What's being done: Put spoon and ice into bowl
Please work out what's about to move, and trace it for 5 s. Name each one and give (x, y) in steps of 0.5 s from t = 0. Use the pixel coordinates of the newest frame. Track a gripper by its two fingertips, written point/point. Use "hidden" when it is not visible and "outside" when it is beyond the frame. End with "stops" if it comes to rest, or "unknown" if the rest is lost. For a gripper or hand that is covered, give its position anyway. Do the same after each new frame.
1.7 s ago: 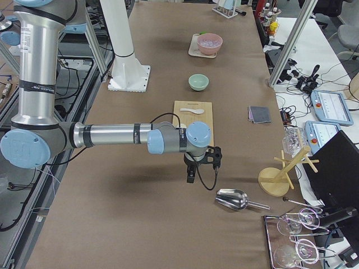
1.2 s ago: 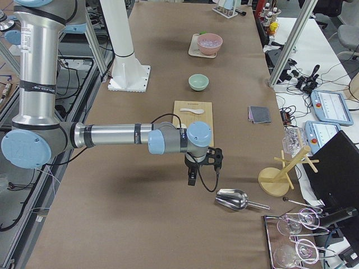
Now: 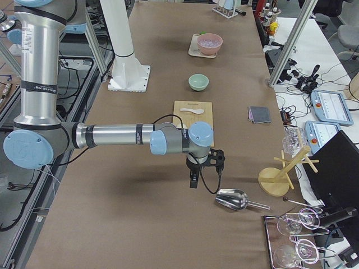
robot's left gripper: outside/(201, 1) outside/(201, 1) outside/(201, 1) outside/(201, 1) outside/(201, 1) outside/(202, 1) outside/(204, 0) outside outside/(219, 2) (222, 3)/(221, 7) (220, 17)/(219, 22)
robot's right gripper: (194, 166)/(193, 185) (194, 166)/(193, 184) (195, 165)/(193, 183) (195, 164)/(194, 183) (195, 163)/(194, 182) (195, 164)/(193, 182) (195, 164)/(193, 182) (197, 162)/(196, 180) (199, 156)/(199, 174) (203, 152)/(204, 170) (205, 150)/(206, 168)

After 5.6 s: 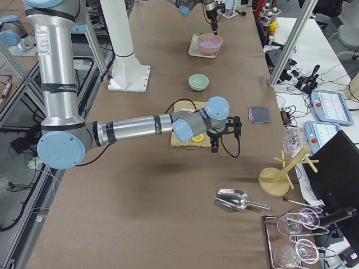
clear ice cube: (210, 44) (210, 44) (210, 44) (210, 44) (210, 44) (210, 44) (210, 44) (212, 41) (214, 38) stops
robot's left gripper: (214, 30)/(214, 36) (212, 35)/(211, 41) (211, 39)/(210, 44) (210, 40)/(209, 45) (210, 41)/(209, 45) (209, 43)/(208, 46) (208, 44)/(208, 46) (212, 39)/(211, 41) (214, 35)/(214, 36) stops
robot's right gripper: (213, 131)/(214, 149) (213, 113)/(211, 128) (210, 103)/(208, 118) (207, 97)/(204, 111) (204, 93)/(202, 105) (203, 92)/(201, 104) (202, 91)/(199, 104) (198, 90)/(196, 103) (190, 97)/(188, 108) (188, 105)/(187, 115) (190, 107)/(189, 115)

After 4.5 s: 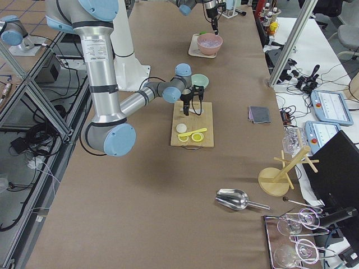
white spoon: (193, 111) (193, 111) (193, 111) (193, 111) (195, 109) (197, 98) (200, 89) (200, 86) (198, 83) (196, 81) (195, 80)
clear ice cube: (217, 34) (216, 36) (211, 43) (207, 51) (204, 54) hidden hidden hidden hidden (199, 85) (199, 85)
robot's left gripper: (215, 34)/(215, 36) (214, 36)/(214, 37) (209, 46)/(209, 47) (205, 52)/(205, 53) (203, 54)/(203, 56) (197, 64)/(197, 65) (197, 76)/(197, 78) (199, 78)/(199, 80) (208, 57)/(208, 62) (222, 29)/(221, 33) (227, 6)/(224, 10)
robot's right gripper: (188, 105)/(187, 115) (190, 107)/(189, 115) (190, 107)/(190, 115) (191, 108)/(190, 114) (192, 108)/(191, 110) (196, 94)/(196, 96) (198, 89)/(198, 91) (198, 88)/(198, 90) (197, 81)/(196, 83) (194, 81)/(194, 82) (190, 77)/(190, 79)

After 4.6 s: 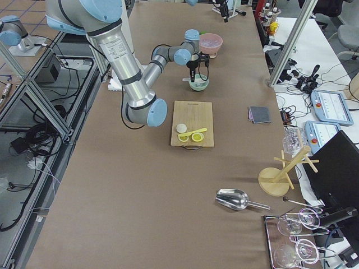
robot's left gripper: (225, 21)/(224, 25) (226, 5)/(224, 9) (224, 4)/(222, 8) outside/(224, 3) outside outside outside outside outside outside outside
robot's right gripper: (193, 80)/(193, 82) (190, 76)/(190, 78) (192, 75)/(192, 77) (201, 73)/(201, 81) (204, 89)/(208, 99) (209, 103)/(213, 114) (210, 122)/(216, 137) (197, 155)/(201, 173) (189, 168)/(190, 188) stops

